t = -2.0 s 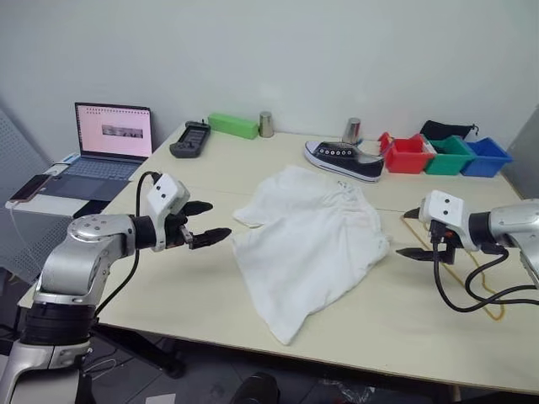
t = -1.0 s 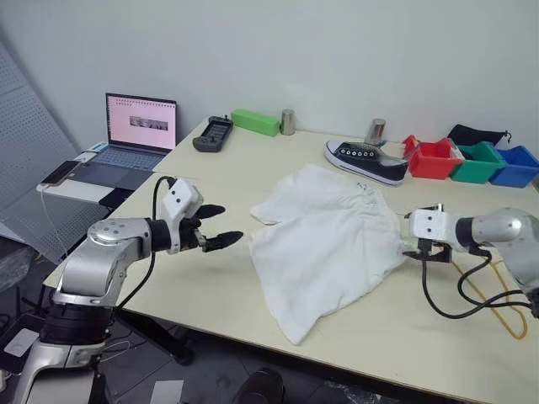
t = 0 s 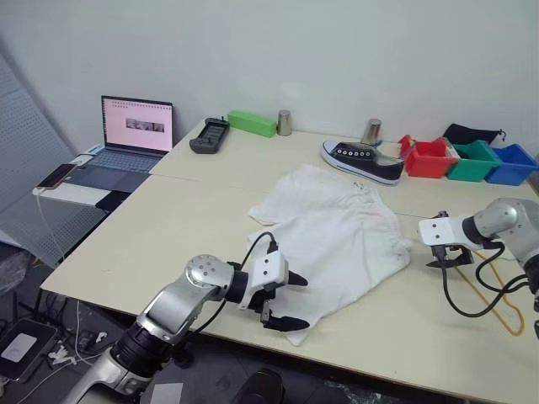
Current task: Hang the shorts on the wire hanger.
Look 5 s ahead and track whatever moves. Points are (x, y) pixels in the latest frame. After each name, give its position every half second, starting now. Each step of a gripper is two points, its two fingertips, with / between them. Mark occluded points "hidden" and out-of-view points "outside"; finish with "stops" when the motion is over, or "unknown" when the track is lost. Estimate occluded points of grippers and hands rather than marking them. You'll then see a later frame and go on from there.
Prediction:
white shorts: (322, 242) (314, 241) (307, 237) (307, 235) (303, 229) (299, 224) (298, 223) (298, 222) (298, 221) (303, 231) (318, 256)
yellow wire hanger: (476, 267) (466, 259) (457, 253) (456, 252) (456, 253) (457, 254) (459, 255) (461, 256) (463, 257) (466, 259) (472, 264)
left gripper: (308, 284)/(310, 325) (311, 292)/(309, 333) (307, 295)/(305, 316) (302, 297)/(303, 302) (279, 285)/(280, 289) (255, 270)/(256, 273) (254, 268)/(255, 271) (255, 268)/(256, 272) (255, 268)/(257, 272) (256, 277)/(257, 281) (256, 299)/(257, 305)
right gripper: (424, 227)/(426, 264) (394, 221)/(395, 254) (389, 227)/(392, 246) (382, 234)/(382, 238) (381, 242)/(382, 245) (372, 247)/(374, 259) (363, 238)/(368, 263) (361, 235)/(365, 258) (359, 234)/(362, 252) (372, 261)/(373, 265) (399, 307)/(401, 312)

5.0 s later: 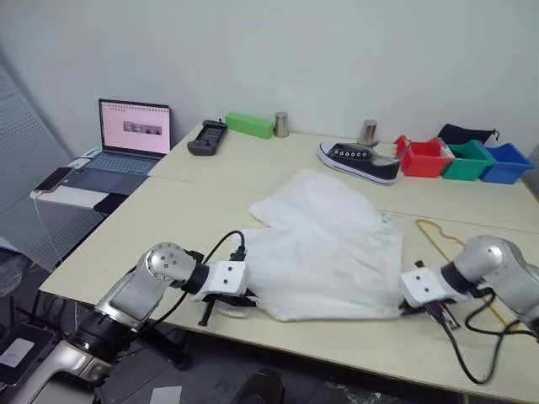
white shorts: (318, 256) (307, 175) (285, 59) (296, 225) (317, 256) (317, 274) (316, 278) (312, 279) (292, 277) (274, 281) (272, 282)
yellow wire hanger: (472, 264) (481, 270) (491, 275) (466, 259) (475, 268) (475, 268) (475, 269) (471, 265) (438, 246) (418, 238) (416, 236)
left gripper: (256, 299)/(257, 305) (235, 175)/(237, 181) (211, 13)/(213, 18) (237, 260)/(237, 264) (246, 290)/(247, 295) (240, 317)/(240, 323) (252, 290)/(242, 314) (311, 245)/(302, 290) (366, 225)/(371, 269) (366, 224)/(372, 266) (358, 223)/(365, 265)
right gripper: (399, 307)/(401, 312) (402, 197)/(402, 203) (391, 34)/(388, 39) (367, 273)/(367, 278) (393, 320)/(394, 327) (401, 345)/(402, 353) (405, 317)/(412, 343) (420, 262)/(411, 287) (466, 266)/(461, 268) (464, 272)/(459, 275) (450, 267)/(445, 270)

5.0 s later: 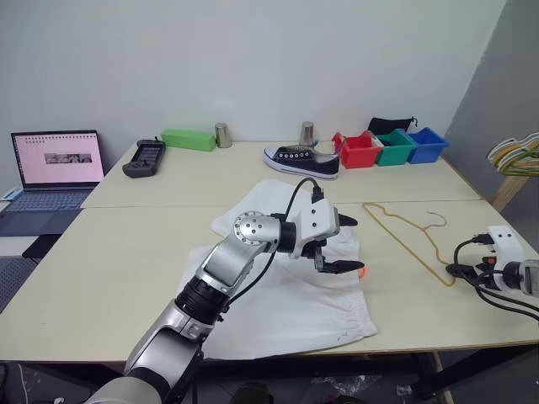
yellow wire hanger: (416, 237) (414, 236) (411, 226) (402, 198) (341, 178) (294, 184) (283, 185) (283, 185) (284, 186) (290, 191) (304, 199)
left gripper: (358, 223)/(365, 265) (358, 221)/(365, 263) (347, 207)/(356, 248) (315, 176)/(328, 211) (253, 166)/(265, 196) (245, 174)/(253, 205) (254, 203)/(257, 232) (256, 214)/(256, 225) (254, 215)/(254, 219) (255, 208)/(255, 212) (266, 200)/(266, 204)
right gripper: (451, 267)/(446, 270) (447, 266)/(443, 268) (446, 253)/(443, 256) (446, 219)/(444, 221) (394, 174)/(393, 177) (351, 164)/(351, 167) (342, 161)/(341, 165) (343, 163)/(342, 167) (344, 165)/(343, 171) (350, 173)/(347, 199) (358, 171)/(354, 205)

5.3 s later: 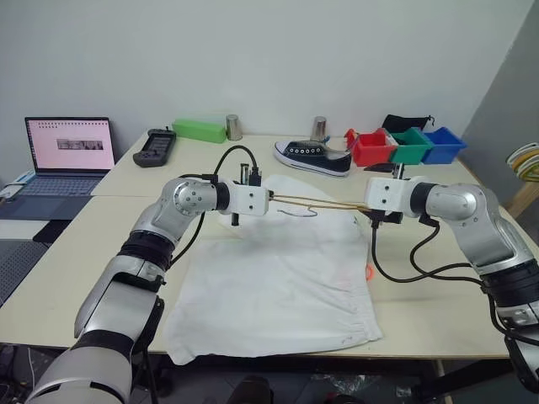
white shorts: (278, 279) (281, 278) (283, 277) (285, 277) (287, 276) (285, 276) (284, 276) (284, 276) (287, 276) (293, 275) (296, 274)
yellow wire hanger: (314, 205) (316, 202) (322, 204) (352, 217) (381, 231) (433, 262) (449, 289) (426, 294) (405, 289) (396, 275) (400, 271)
left gripper: (274, 194)/(274, 199) (276, 193)/(276, 198) (278, 192)/(278, 199) (280, 189)/(285, 208) (282, 186)/(291, 218) (300, 206)/(313, 243) (300, 216)/(314, 254) (301, 221)/(314, 260) (298, 222)/(310, 261) (298, 216)/(309, 257) (300, 214)/(311, 254)
right gripper: (364, 169)/(358, 209) (361, 184)/(358, 204) (366, 201)/(366, 205) (392, 231)/(391, 235) (418, 262)/(417, 266) (459, 314)/(458, 317) (468, 349)/(468, 352) (439, 353)/(439, 356) (408, 342)/(408, 345) (390, 320)/(390, 323) (393, 312)/(393, 316)

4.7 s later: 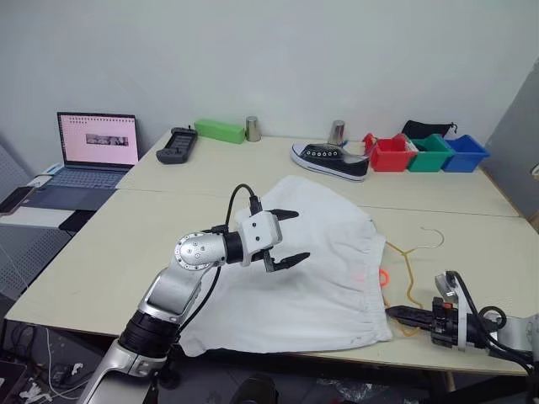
white shorts: (295, 274) (298, 274) (299, 266) (281, 248) (278, 246) (272, 249) (267, 252) (264, 254) (262, 260) stops
yellow wire hanger: (393, 268) (403, 270) (393, 245) (336, 181) (321, 180) (307, 181) (294, 182) (289, 184) (291, 190) (288, 196) (286, 199)
left gripper: (299, 214)/(310, 254) (300, 213)/(311, 254) (292, 199)/(303, 239) (266, 145)/(272, 186) (265, 145)/(265, 181) (261, 156)/(261, 179) (257, 167)/(257, 178) (256, 174)/(254, 179) (257, 183)/(255, 187) (251, 189)/(249, 193) (249, 193)/(247, 197)
right gripper: (386, 310)/(386, 313) (397, 311)/(397, 314) (393, 288)/(393, 291) (363, 224)/(362, 227) (356, 210)/(355, 213) (346, 203)/(345, 207) (337, 197)/(336, 201) (335, 194)/(332, 203) (352, 189)/(335, 224) (359, 231)/(339, 242) (331, 234)/(328, 237)

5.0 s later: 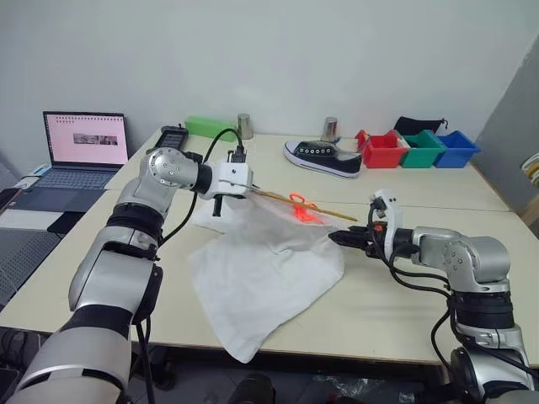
white shorts: (260, 263) (262, 263) (265, 266) (267, 268) (277, 268) (298, 265) (303, 261) stops
yellow wire hanger: (286, 199) (288, 199) (284, 209) (285, 212) (287, 217) (294, 214) (298, 210) (302, 208) (301, 208) (301, 208) (302, 212)
left gripper: (249, 193)/(247, 197) (252, 193)/(250, 197) (252, 201)/(252, 205) (252, 205)/(251, 209) (255, 206)/(253, 210) (267, 204)/(265, 208) (269, 201)/(268, 205) (273, 199)/(271, 204) (272, 201)/(270, 205) (271, 201)/(269, 205) (281, 187)/(268, 211)
right gripper: (331, 234)/(328, 237) (339, 233)/(338, 236) (347, 230)/(346, 233) (348, 236)/(347, 238) (340, 235)/(339, 238) (318, 219)/(315, 224) (339, 205)/(325, 231) (344, 210)/(334, 242) (341, 214)/(337, 229) (339, 217)/(339, 221) (341, 220)/(340, 224)

